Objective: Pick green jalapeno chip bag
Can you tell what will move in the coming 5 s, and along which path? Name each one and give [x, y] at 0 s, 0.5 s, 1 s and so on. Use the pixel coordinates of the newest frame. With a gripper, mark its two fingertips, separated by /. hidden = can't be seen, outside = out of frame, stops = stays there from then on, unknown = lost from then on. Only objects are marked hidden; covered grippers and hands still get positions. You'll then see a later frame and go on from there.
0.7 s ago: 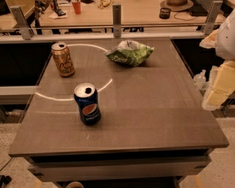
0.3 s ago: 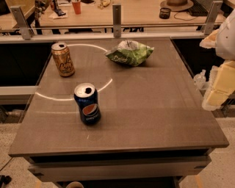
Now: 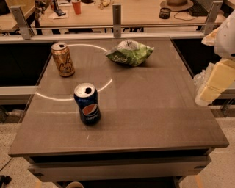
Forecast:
robot gripper: [200, 102]/[203, 41] [188, 93]/[204, 37] [178, 83]/[199, 32] [170, 72]/[190, 27] [159, 63]/[179, 22] [150, 59]/[174, 22] [143, 58]/[166, 23] [136, 58]/[158, 24] [130, 61]/[150, 29] [125, 65]/[144, 34] [124, 64]/[134, 42]

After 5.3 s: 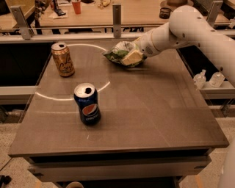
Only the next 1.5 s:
green jalapeno chip bag: [126, 54] [127, 54] [133, 48] [139, 43]
robot gripper: [123, 62]/[127, 47] [126, 60]/[127, 50] [133, 54]/[134, 45] [138, 49]/[140, 40]

